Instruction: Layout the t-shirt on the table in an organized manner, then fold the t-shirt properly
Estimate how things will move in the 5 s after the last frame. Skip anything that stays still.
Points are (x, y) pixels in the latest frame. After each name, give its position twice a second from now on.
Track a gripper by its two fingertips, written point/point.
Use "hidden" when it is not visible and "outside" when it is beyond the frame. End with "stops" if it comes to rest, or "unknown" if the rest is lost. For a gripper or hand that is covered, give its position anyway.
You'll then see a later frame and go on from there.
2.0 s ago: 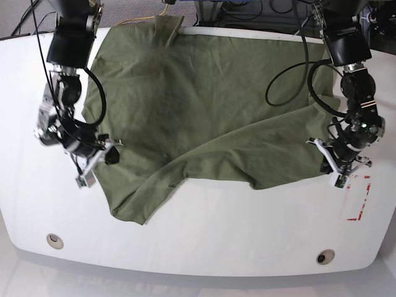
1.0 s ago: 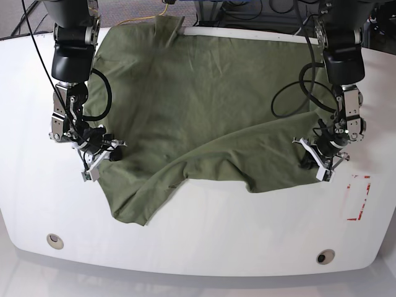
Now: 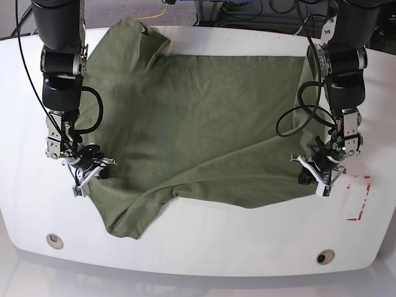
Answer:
robot's left gripper: (302, 187)/(302, 187) (311, 202)/(311, 202) (315, 206)/(315, 206) (306, 180)/(306, 180) (293, 149)/(293, 149) (285, 113)/(285, 112) (284, 91)/(284, 91) (307, 91)/(306, 91) (311, 85)/(311, 84) (297, 79)/(297, 79) (297, 79)/(297, 79)
robot's right gripper: (105, 176)/(104, 176) (102, 177)/(102, 177) (106, 175)/(105, 175) (115, 175)/(115, 175) (118, 176)/(118, 176) stops

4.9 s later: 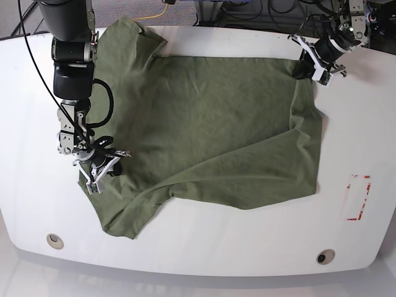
robot's left gripper: (297, 79)/(297, 79) (312, 81)/(312, 80) (349, 86)/(348, 86) (330, 87)/(330, 87) (316, 90)/(309, 86) (341, 92)/(322, 87) (326, 89)/(308, 83) (320, 95)/(302, 89) (313, 91)/(310, 90) (312, 92)/(311, 92) (321, 100)/(321, 100)

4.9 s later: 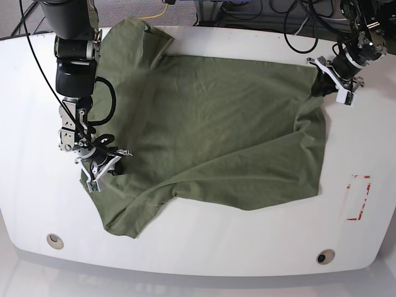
olive green t-shirt: (196, 130) (202, 132) (208, 131) stops
robot's left gripper: (317, 99)/(316, 99) (341, 101)/(340, 101) (347, 93)/(347, 93) (367, 94)/(366, 94) (372, 92)/(372, 92) (357, 92)/(356, 91) (307, 101)/(293, 92) (282, 103)/(265, 85) (273, 98)/(260, 77) (273, 107)/(261, 86) (272, 100)/(270, 96)

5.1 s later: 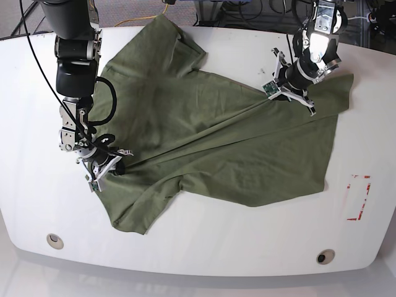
olive green t-shirt: (207, 133) (207, 129) (205, 126) (202, 124) (197, 125) stops
robot's left gripper: (272, 98)/(271, 97) (267, 86)/(266, 85) (256, 68)/(255, 66) (253, 63)/(252, 62) (257, 78)/(247, 58) (266, 100)/(253, 80) (317, 148)/(297, 135) (324, 155)/(304, 145) (309, 150)/(309, 150) stops
robot's right gripper: (121, 173)/(120, 173) (121, 174)/(120, 174) (123, 174)/(122, 174) (133, 175)/(116, 176) (132, 175)/(105, 177) (120, 189)/(88, 195) (116, 156)/(91, 162) (94, 125)/(64, 123) (76, 107)/(52, 97) (78, 85)/(59, 73) (93, 84)/(74, 73)

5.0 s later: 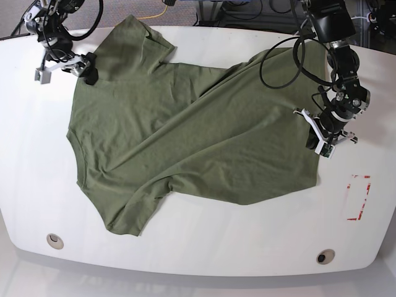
olive green t-shirt: (196, 125) (196, 125) (195, 124) (193, 122) (193, 121) (192, 119) (192, 119) (191, 118) (189, 115) (184, 111) (184, 111)
robot's left gripper: (310, 150)/(309, 150) (310, 150)/(309, 150) (310, 150)/(309, 150) (315, 147)/(314, 146) (318, 147)/(318, 146) (317, 146)/(317, 146) (317, 146)/(317, 146) (317, 146)/(317, 146) (318, 146)/(317, 146) (317, 146)/(317, 146) (324, 154)/(309, 148)
robot's right gripper: (93, 84)/(74, 73) (103, 86)/(87, 77) (94, 72)/(93, 72) (86, 65)/(85, 64) (83, 61)/(82, 61) (79, 61)/(79, 61) (80, 62)/(79, 61) (79, 56)/(78, 56) (71, 53)/(71, 53) (70, 53)/(64, 51) (73, 67)/(50, 59)

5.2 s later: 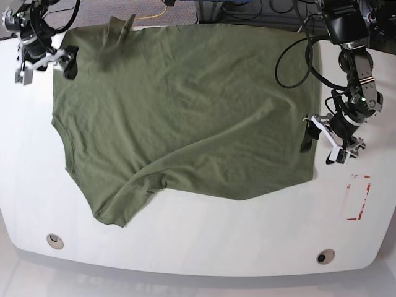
olive green t-shirt: (184, 111) (184, 111) (184, 111) (184, 112) (183, 113) (184, 115) (186, 120) (187, 125) stops
robot's left gripper: (326, 165)/(303, 155) (306, 167)/(289, 156) (294, 176)/(294, 176) (292, 173)/(292, 173) (295, 166)/(295, 166) (293, 175)/(293, 175) (302, 181)/(302, 181) (305, 196)/(304, 196) (307, 197)/(307, 197) (293, 161)/(293, 161) (288, 139)/(287, 138)
robot's right gripper: (70, 83)/(44, 76) (88, 149)/(56, 152) (100, 185)/(99, 185) (107, 171)/(106, 171) (110, 154)/(109, 154) (112, 161)/(111, 161) (109, 169)/(108, 169) (106, 170)/(105, 170) (100, 177)/(99, 177) (96, 155)/(95, 155) (93, 130)/(83, 132)

